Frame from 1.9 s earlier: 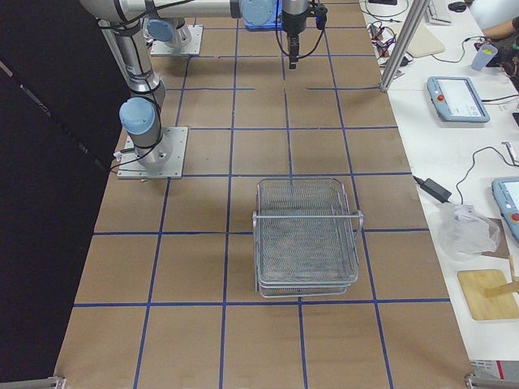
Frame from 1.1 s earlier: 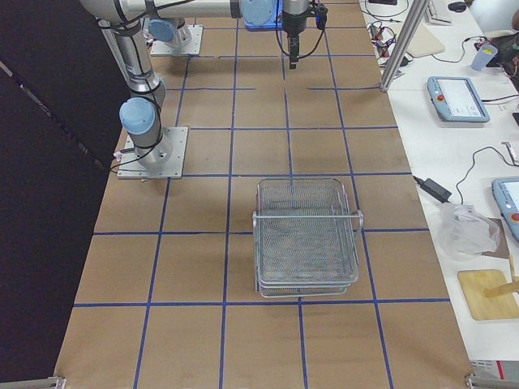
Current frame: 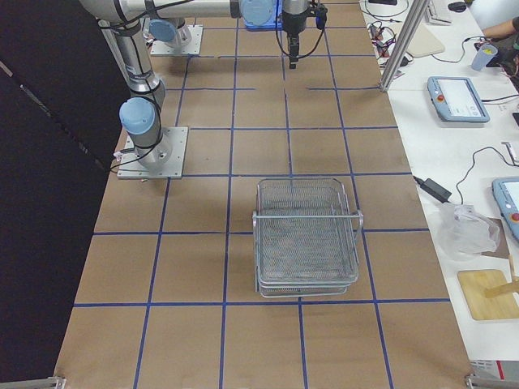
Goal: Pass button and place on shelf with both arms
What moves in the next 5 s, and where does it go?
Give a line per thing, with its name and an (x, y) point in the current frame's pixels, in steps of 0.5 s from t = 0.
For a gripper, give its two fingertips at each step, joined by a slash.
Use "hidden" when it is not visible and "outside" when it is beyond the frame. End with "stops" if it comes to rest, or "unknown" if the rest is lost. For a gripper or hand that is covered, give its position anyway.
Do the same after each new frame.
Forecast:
robot's left gripper: outside outside outside (291, 5)/(291, 13) (287, 13)/(281, 20) (282, 19)/(273, 24) (280, 20)/(272, 24) (282, 15)/(275, 20) (282, 14)/(275, 19) (279, 16)/(273, 21) (278, 11)/(272, 18)

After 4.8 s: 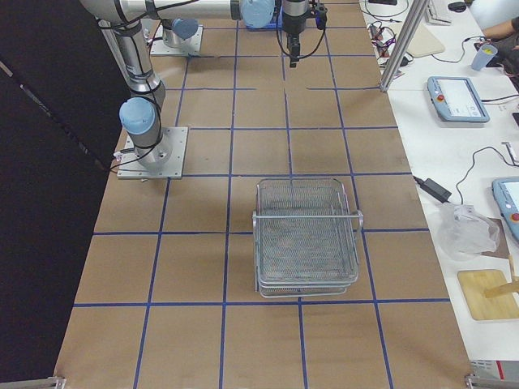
robot's left gripper: (278, 13)/(272, 19) (279, 10)/(270, 15) (283, 13)/(269, 14) (286, 16)/(273, 15) (284, 17)/(277, 16) (285, 14)/(278, 14) (289, 15)/(282, 15) (292, 25)/(284, 25) (291, 34)/(283, 33) (291, 37)/(283, 36) (286, 40)/(278, 39)
robot's right gripper: (290, 49)/(293, 67) (290, 49)/(292, 67) (290, 50)/(293, 67) (290, 50)/(292, 67) (291, 49)/(293, 67) (291, 49)/(293, 67) (290, 51)/(294, 68) (283, 48)/(294, 67) (276, 41)/(296, 53) (272, 44)/(296, 50) (268, 47)/(293, 48)

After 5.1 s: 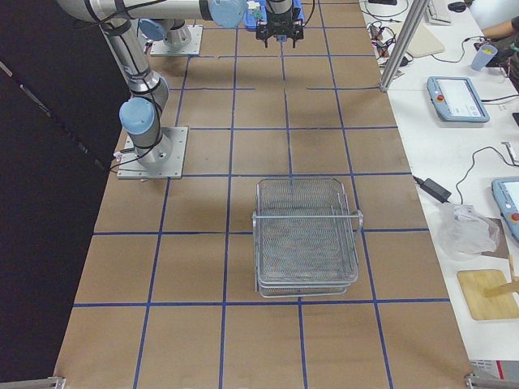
red-capped push button with blue base: (281, 37) (277, 35) (274, 33) (272, 31) (269, 30) (267, 29) (267, 30) (266, 31) (265, 32) stops
robot's left gripper: (286, 40)/(277, 39) (280, 39)/(271, 38) (280, 38)/(270, 37) (279, 38)/(269, 36) (277, 38)/(267, 36) (271, 35)/(260, 33) stops
robot's right gripper: (268, 46)/(293, 46) (268, 40)/(293, 40) (264, 35)/(289, 36) (262, 33)/(288, 34) (262, 30)/(287, 31) (263, 30)/(287, 31) (264, 31)/(284, 33) (261, 31)/(280, 33) (261, 31)/(275, 33) (260, 30)/(271, 32) (259, 35)/(270, 36)

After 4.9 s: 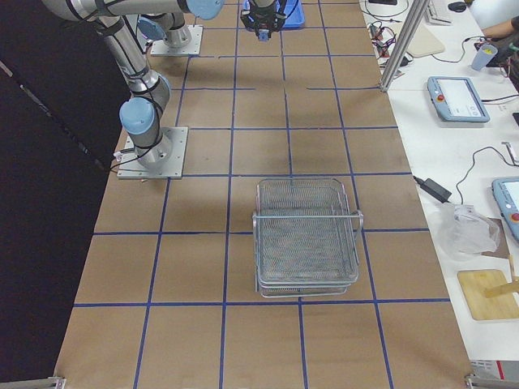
red-capped push button with blue base: (264, 34) (264, 37) (283, 77) (296, 116) (303, 151) (309, 186) (312, 203) stops
robot's left gripper: (273, 31)/(262, 30) (281, 26)/(260, 25) (290, 20)/(271, 23) (287, 10)/(274, 17) outside/(272, 8) outside/(275, 5) outside/(279, 2) stops
robot's right gripper: (259, 34)/(270, 36) (260, 40)/(271, 41) (274, 73)/(285, 76) (302, 139)/(314, 142) (304, 185)/(316, 189) (300, 193)/(312, 198) (294, 176)/(318, 189) (289, 123)/(308, 139) (281, 74)/(294, 88) (285, 44)/(292, 59) (288, 46)/(291, 61)

